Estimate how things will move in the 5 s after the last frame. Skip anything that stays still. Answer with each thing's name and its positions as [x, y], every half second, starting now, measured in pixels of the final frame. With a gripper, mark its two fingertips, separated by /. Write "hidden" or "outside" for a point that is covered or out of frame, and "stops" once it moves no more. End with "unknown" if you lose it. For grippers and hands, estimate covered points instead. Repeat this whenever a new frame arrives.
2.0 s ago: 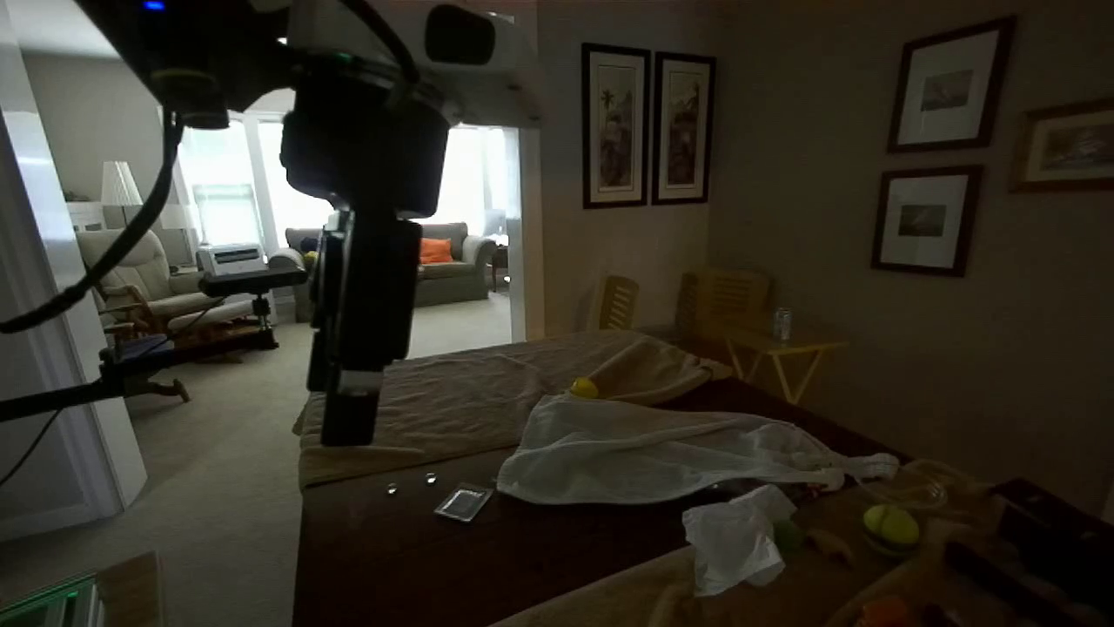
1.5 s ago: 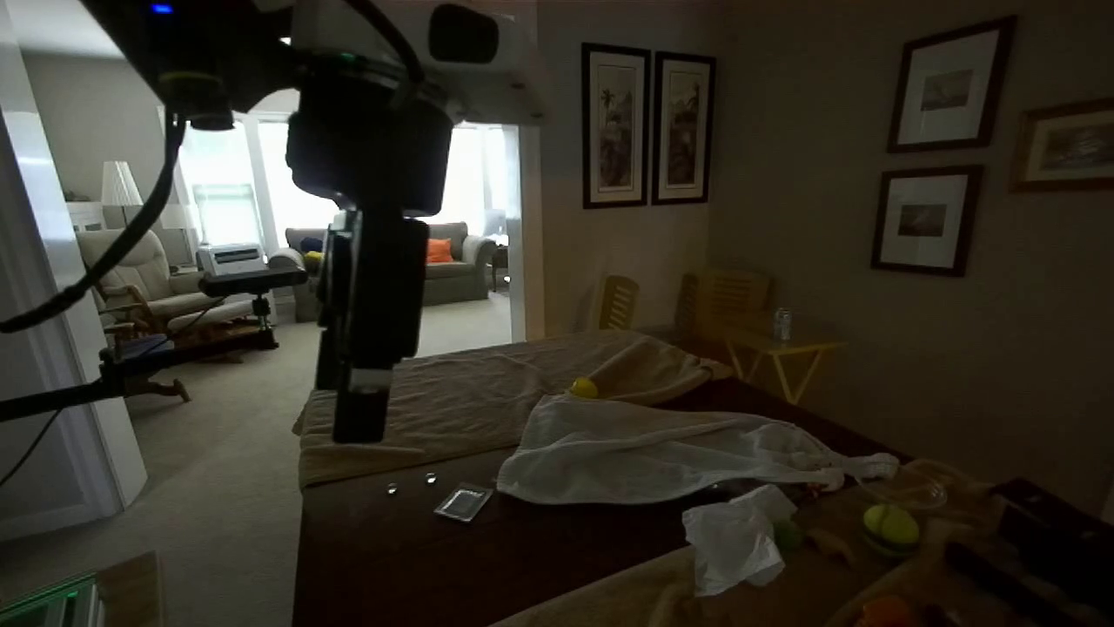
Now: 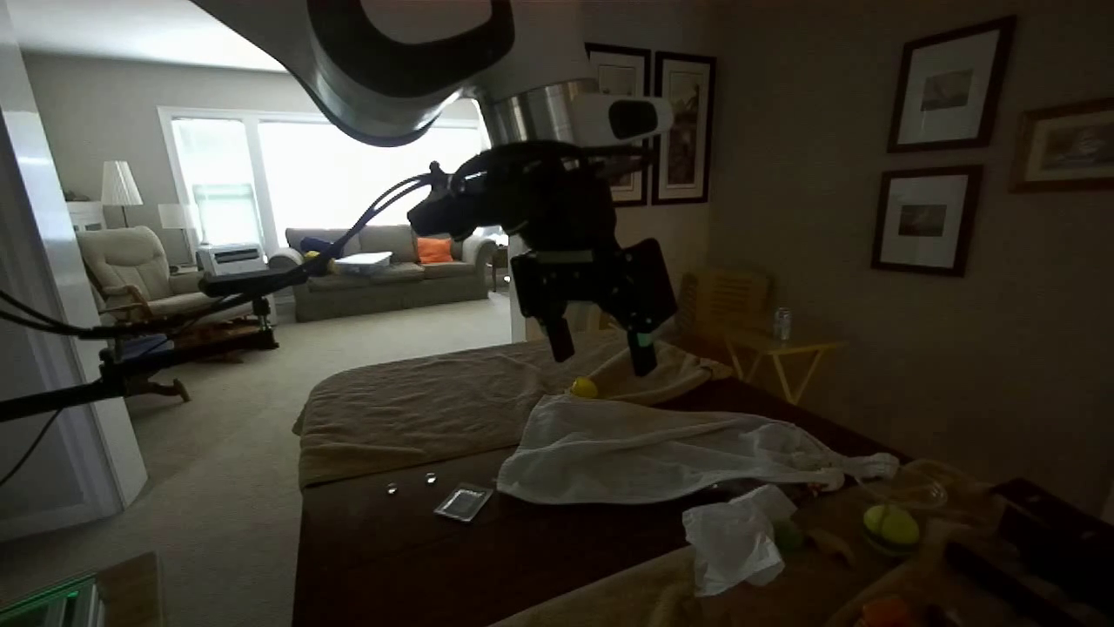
gripper: [648, 371]/[573, 360] [648, 371]/[573, 360] [705, 359]/[614, 360] [756, 346]/[676, 358] [721, 342]/[659, 349] [735, 344]/[674, 341] [724, 347]/[664, 343] [638, 355]/[590, 341] [592, 367]/[549, 351] [591, 387]/[550, 371] [592, 378]/[551, 363]

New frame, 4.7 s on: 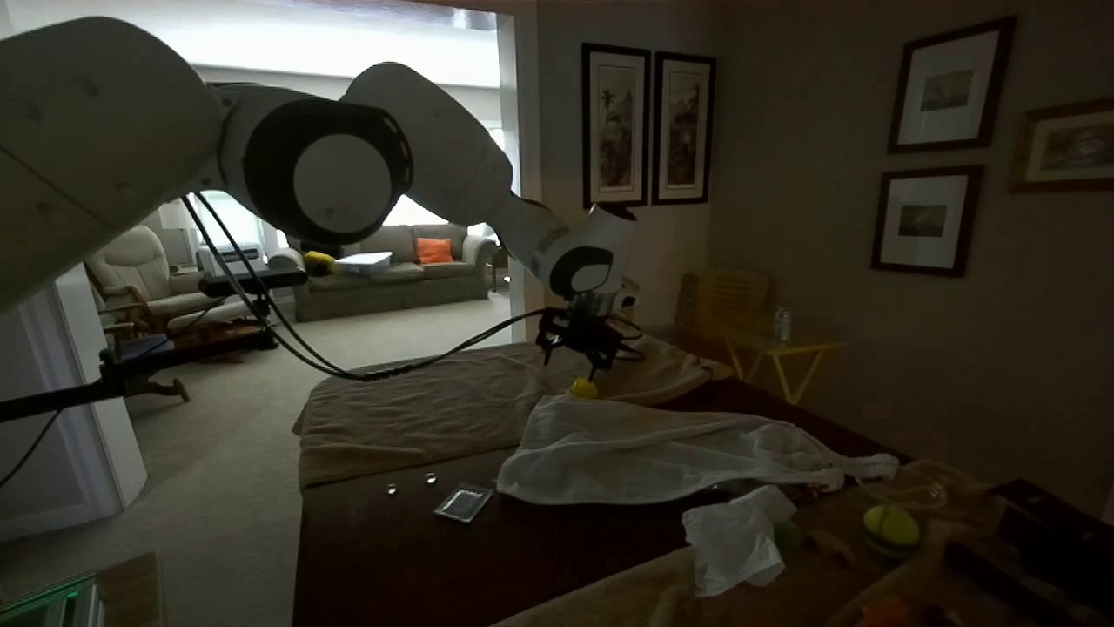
gripper: [590, 379]/[550, 364] [583, 380]/[545, 362] [554, 387]/[521, 367] [566, 396]/[532, 382] [555, 388]/[521, 382] [564, 402]/[529, 399] [563, 401]/[525, 401] [563, 396]/[525, 402] [566, 396]/[528, 402] [578, 398]/[544, 406] [570, 391]/[539, 400]

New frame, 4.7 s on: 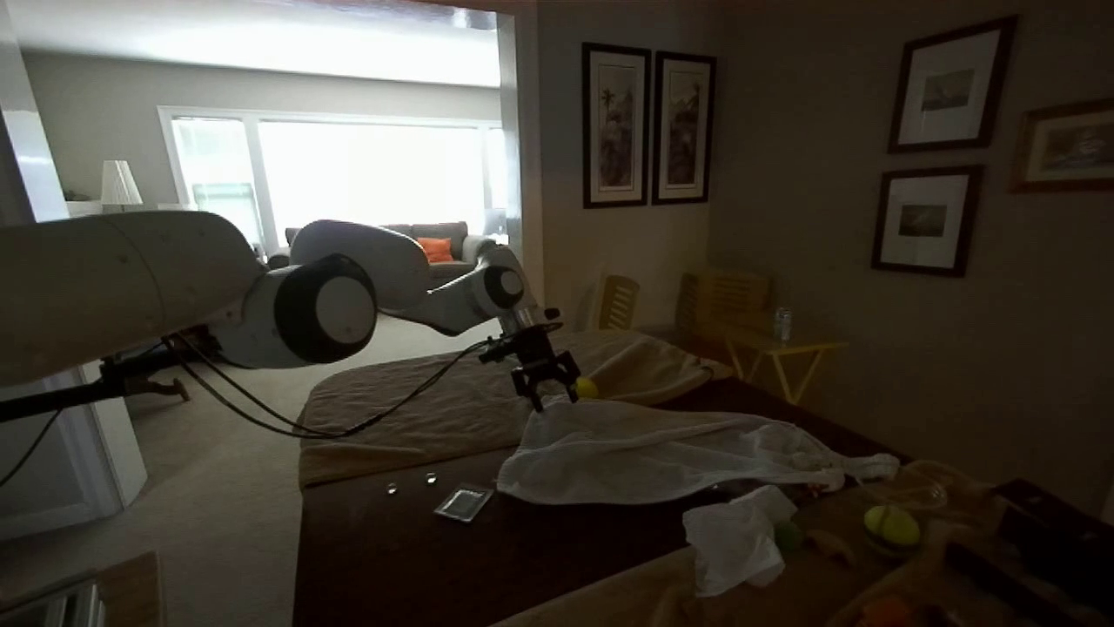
gripper: [575, 399]/[543, 408] [571, 381]/[541, 392] [573, 374]/[542, 386] [568, 381]/[536, 393] [566, 387]/[538, 398] [561, 395]/[551, 399] [564, 392]/[545, 399] [562, 386]/[530, 398] [562, 397]/[530, 409] [572, 398]/[540, 412] [571, 407]/[554, 415]

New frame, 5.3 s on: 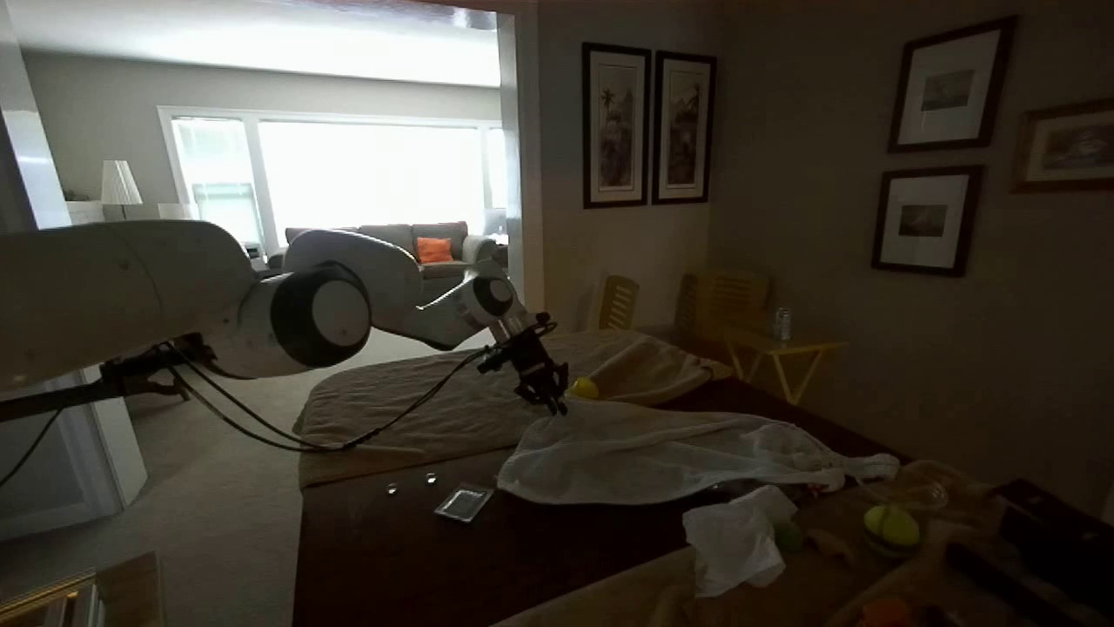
white plastic bag: [661, 453] [661, 451] [656, 445] [643, 438] [625, 430] [616, 424] [624, 421] [642, 421] [667, 425] [683, 426] [687, 425]
gripper: [566, 410]/[559, 414] [565, 400]/[564, 400] [562, 380]/[561, 381] [548, 374]/[547, 375] [535, 359]/[534, 360] [531, 348]/[530, 349] [576, 339]/[574, 340] [615, 340]/[614, 341] [655, 345]/[653, 346] [689, 361]/[687, 362] [688, 348]/[687, 348]

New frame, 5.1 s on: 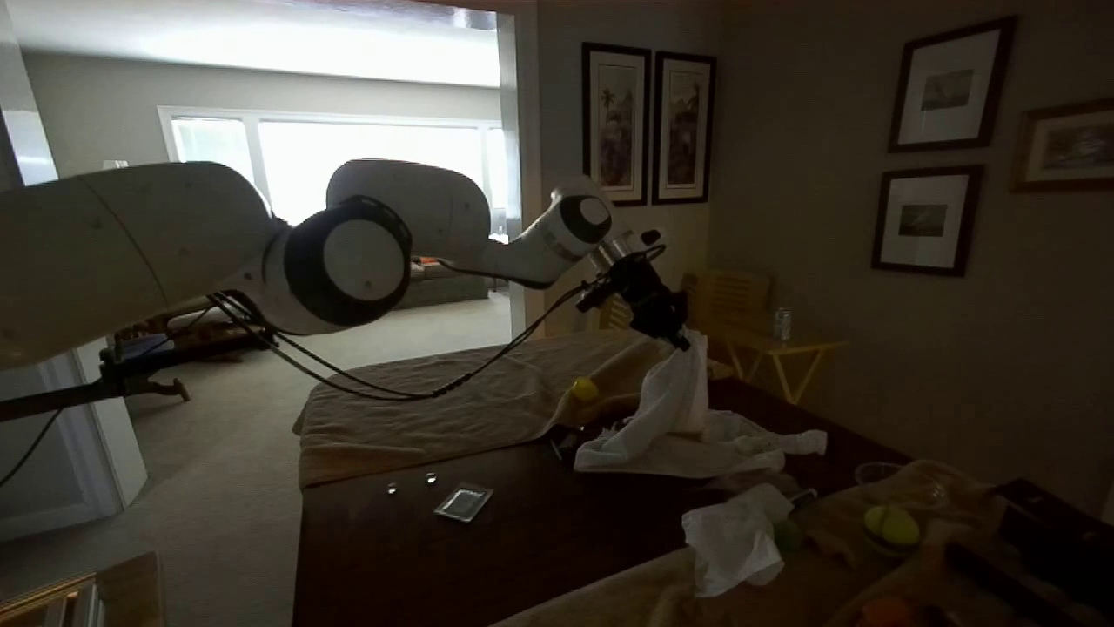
white plastic bag: [688, 425] [690, 426] [698, 433] [705, 441] stops
gripper: [687, 346]/[685, 347] [687, 348]/[686, 349] [721, 371]/[719, 372] [753, 393]/[751, 394] [734, 415]/[733, 414] [733, 422]/[731, 421] [747, 430]/[746, 430] [746, 426]/[723, 426] [707, 391]/[667, 395] [642, 400]/[605, 402] [642, 421]/[605, 421]

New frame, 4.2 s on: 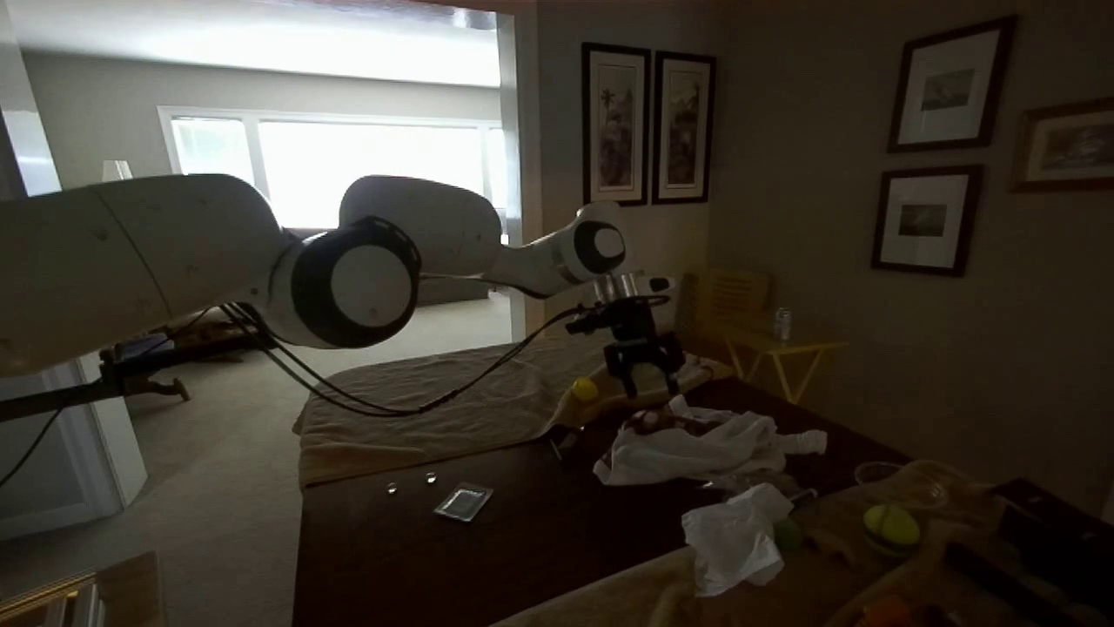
gripper: [675, 392]/[636, 396] [638, 406]/[601, 407] [644, 430]/[605, 430] [645, 440]/[606, 440] [642, 439]/[619, 440] [637, 439]/[623, 440] [641, 430]/[617, 432] [638, 432]/[618, 434] stops

